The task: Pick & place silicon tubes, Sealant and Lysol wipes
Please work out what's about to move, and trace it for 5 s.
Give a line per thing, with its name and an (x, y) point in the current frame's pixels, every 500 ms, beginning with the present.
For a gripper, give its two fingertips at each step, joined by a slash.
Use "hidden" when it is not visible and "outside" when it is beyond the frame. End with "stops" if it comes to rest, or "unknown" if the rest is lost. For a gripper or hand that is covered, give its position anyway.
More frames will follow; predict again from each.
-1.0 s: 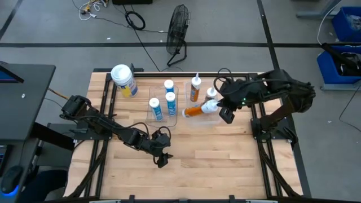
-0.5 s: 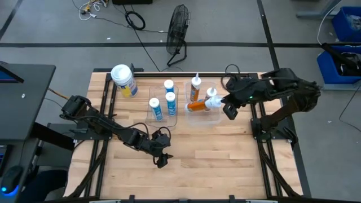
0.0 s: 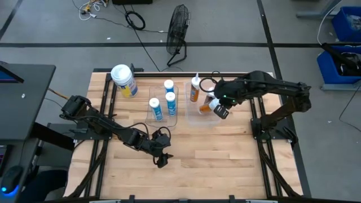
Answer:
robot's left gripper: (171, 146)/(173, 156) (171, 146)/(173, 156) (171, 146)/(173, 156) (171, 146)/(173, 156) (171, 146)/(173, 156) (173, 141)/(175, 151) (179, 137)/(179, 139) (168, 128)/(168, 128) (162, 130)/(162, 130) (156, 124)/(156, 124) (149, 120)/(149, 120)
robot's right gripper: (220, 102)/(221, 101) (217, 103)/(217, 103) (215, 104)/(216, 103) (215, 103)/(216, 100) (212, 96)/(214, 91) (212, 96)/(213, 92) (217, 106)/(217, 106) (223, 130)/(223, 130) (230, 142)/(230, 142) (232, 142)/(232, 142) (232, 139)/(232, 139)

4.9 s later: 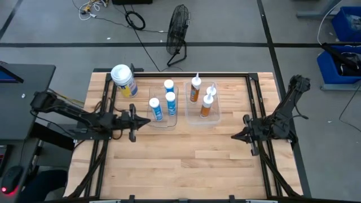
robot's left gripper: (151, 120)/(151, 120) (147, 116)/(147, 116) (148, 111)/(148, 111) (145, 112)/(145, 112) (140, 117)/(140, 117) (139, 122)/(139, 122) stops
robot's right gripper: (231, 137)/(231, 137) (231, 136)/(231, 136) (228, 128)/(228, 128) (228, 126)/(228, 126) (228, 126)/(228, 126) (227, 122)/(227, 121) (227, 118)/(227, 117) stops

